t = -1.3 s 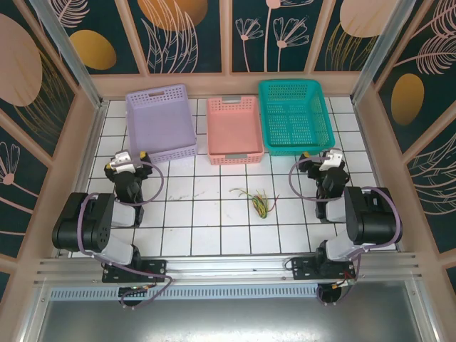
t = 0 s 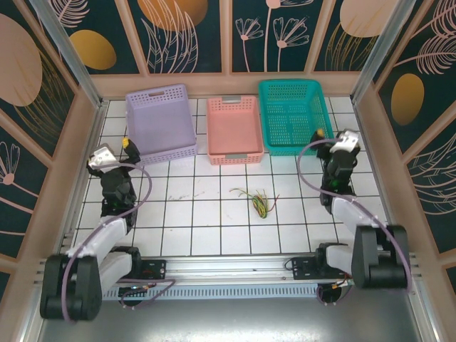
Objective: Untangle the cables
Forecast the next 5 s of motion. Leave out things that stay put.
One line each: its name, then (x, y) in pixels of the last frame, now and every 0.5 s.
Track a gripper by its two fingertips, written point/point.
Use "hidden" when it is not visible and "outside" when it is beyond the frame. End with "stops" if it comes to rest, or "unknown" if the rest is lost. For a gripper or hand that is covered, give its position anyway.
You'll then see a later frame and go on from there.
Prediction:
multicolored cable bundle: (259, 204) (259, 204) (259, 204) (259, 204) (255, 204) (252, 200) (253, 193) (253, 185) (253, 179) (254, 175) (253, 169)
green cable: (260, 207) (260, 207) (261, 207) (261, 207) (253, 208) (249, 204) (250, 197) (250, 191) (250, 185) (252, 180) (252, 174)
robot's left gripper: (97, 153)/(123, 140) (124, 128)/(141, 109) (235, 198)/(254, 193) (254, 207)/(265, 203) (257, 203)/(258, 203) (250, 200)/(251, 200) (250, 180)/(250, 180) (251, 178)/(251, 178) (250, 180)/(250, 180) (243, 156)/(253, 155) (241, 154)/(251, 148)
robot's right gripper: (322, 131)/(347, 140) (328, 125)/(339, 138) (282, 192)/(289, 204) (282, 193)/(287, 205) (281, 197)/(288, 209) (269, 180)/(278, 189) (257, 172)/(261, 177) (252, 168)/(256, 174) (250, 170)/(252, 173) (258, 167)/(258, 168) (258, 158)/(258, 158)

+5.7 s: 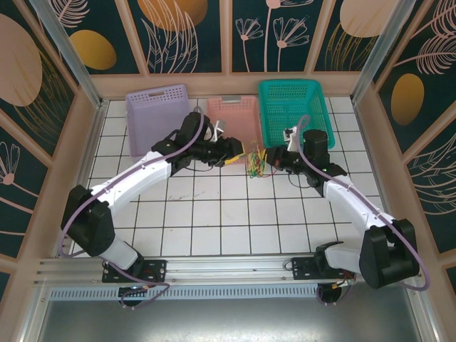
multicolored cable bundle: (255, 164) (252, 164) (249, 165) (249, 162) (247, 165) (247, 165) (247, 191) (248, 203) (249, 204) (248, 202) (247, 198)
green cable: (254, 169) (251, 170) (247, 171) (247, 169) (248, 172) (247, 170) (248, 194) (250, 205) stops
robot's left gripper: (238, 156)/(244, 151) (241, 159)/(246, 155) (244, 158)/(247, 156) (241, 152)/(242, 152) (232, 156)/(232, 156) (232, 155)/(236, 148) (215, 189)/(223, 179) (215, 203)/(220, 197) (205, 196)/(210, 191) (202, 199)/(207, 193) (206, 200)/(212, 193)
robot's right gripper: (261, 155)/(261, 155) (255, 157)/(255, 157) (251, 157)/(251, 157) (257, 155)/(257, 155) (266, 165)/(266, 165) (261, 156)/(261, 156) (257, 176)/(257, 176) (259, 181)/(273, 186) (239, 206)/(261, 201) (248, 202)/(260, 199) (253, 196)/(254, 196)

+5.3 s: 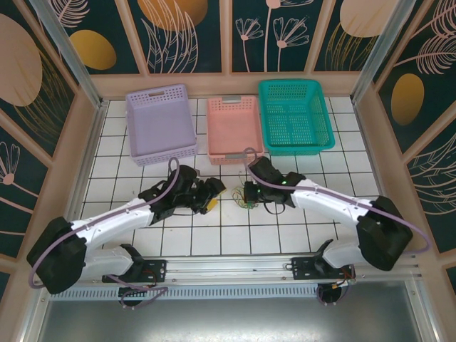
multicolored cable bundle: (246, 196) (234, 193) (237, 190) (235, 183) (234, 175) (234, 171) (233, 176) (232, 174) (225, 168) (217, 170) (209, 183)
green cable: (248, 202) (238, 199) (239, 197) (238, 190) (235, 182) (232, 178) (232, 183) (231, 181) (234, 188) stops
robot's left gripper: (217, 201)/(225, 190) (227, 194)/(232, 186) (230, 184)/(230, 183) (224, 178)/(225, 177) (220, 173)/(221, 172) (227, 162)/(228, 162) (229, 168)/(230, 168) (221, 158)/(222, 158) (211, 163)/(212, 162) (200, 161)/(201, 160) (174, 170)/(175, 169)
robot's right gripper: (248, 194)/(248, 194) (237, 189)/(237, 189) (241, 186)/(242, 186) (245, 175)/(245, 176) (249, 170)/(251, 175) (241, 145)/(254, 151) (227, 158)/(240, 163) (244, 160)/(245, 161) (249, 177)/(249, 177) (251, 175)/(251, 176) (254, 182)/(264, 188)

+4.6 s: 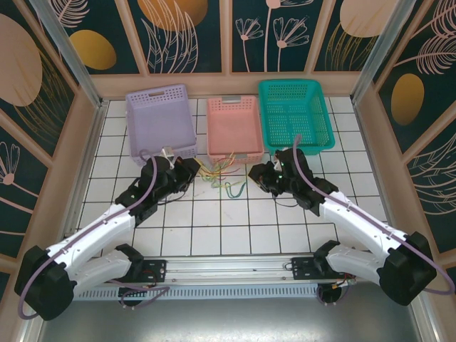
multicolored cable bundle: (215, 171) (208, 186) (200, 201) (200, 206) (201, 207) (198, 207) stops
green cable: (235, 191) (234, 191) (234, 191) (234, 191) (235, 188) (242, 166) (242, 163) (240, 165) (241, 165) (243, 167) (249, 171)
robot's left gripper: (199, 163)/(200, 162) (174, 175)/(175, 174) (182, 192)/(183, 191) (183, 198)/(184, 197) (180, 193)/(191, 186) (211, 163)/(217, 161) (235, 172)/(242, 173) (236, 172)/(240, 173) (239, 171)/(239, 171) (240, 172)/(240, 172) (244, 175)/(245, 175)
robot's right gripper: (249, 173)/(252, 176) (248, 186)/(257, 191) (244, 189)/(251, 194) (237, 188)/(243, 192) (243, 191)/(243, 191) (249, 165)/(249, 165) (249, 167)/(250, 167) (247, 169)/(247, 169) (246, 170)/(246, 171) (249, 160)/(256, 166) (243, 164)/(249, 167)

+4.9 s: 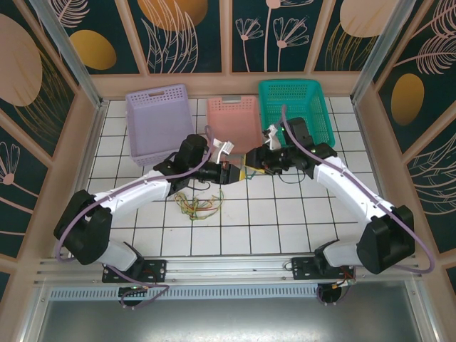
green cable: (249, 171) (250, 172) (249, 172) (252, 172) (254, 172) (254, 173) (256, 172) (263, 171) (264, 158) (267, 152) (267, 149)
robot's left gripper: (244, 176)/(244, 176) (245, 174)/(245, 174) (243, 177)/(243, 177) (244, 183)/(244, 183) (246, 180)/(247, 180) (247, 181)/(247, 181) (251, 187)/(252, 187) (260, 185)/(260, 185) (260, 170)/(260, 170) (261, 156)/(262, 155) (263, 153)/(263, 153)
robot's right gripper: (244, 163)/(250, 167) (244, 167)/(246, 168) (257, 161)/(257, 161) (259, 150)/(273, 143) (269, 155)/(280, 162) (262, 160)/(264, 162) (264, 132)/(264, 132) (252, 121)/(252, 121) (274, 112)/(284, 119) (269, 153)/(273, 163) (269, 149)/(269, 150)

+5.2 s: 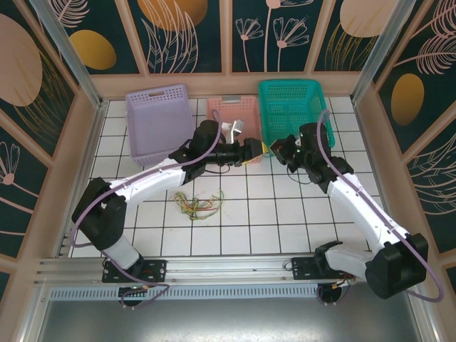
green cable: (267, 149) (260, 150) (251, 157) (246, 156) (247, 143) (249, 131) (249, 123) (229, 124) (227, 136) stops
robot's left gripper: (256, 154)/(265, 149) (234, 137)/(246, 124) (235, 139)/(246, 129) (234, 128)/(234, 127) (239, 135)/(239, 134) (223, 95)/(229, 92) (206, 107)/(219, 99) (193, 107)/(206, 98) (184, 127)/(197, 118) (176, 147)/(190, 136) (174, 212)/(188, 201)
robot's right gripper: (272, 148)/(272, 148) (277, 154)/(277, 155) (263, 160)/(263, 160) (291, 164)/(291, 164) (291, 180)/(291, 180) (263, 143)/(263, 143) (261, 134)/(261, 134) (249, 134)/(250, 134) (244, 133)/(250, 138) (244, 118)/(256, 126) (228, 190)/(240, 192)

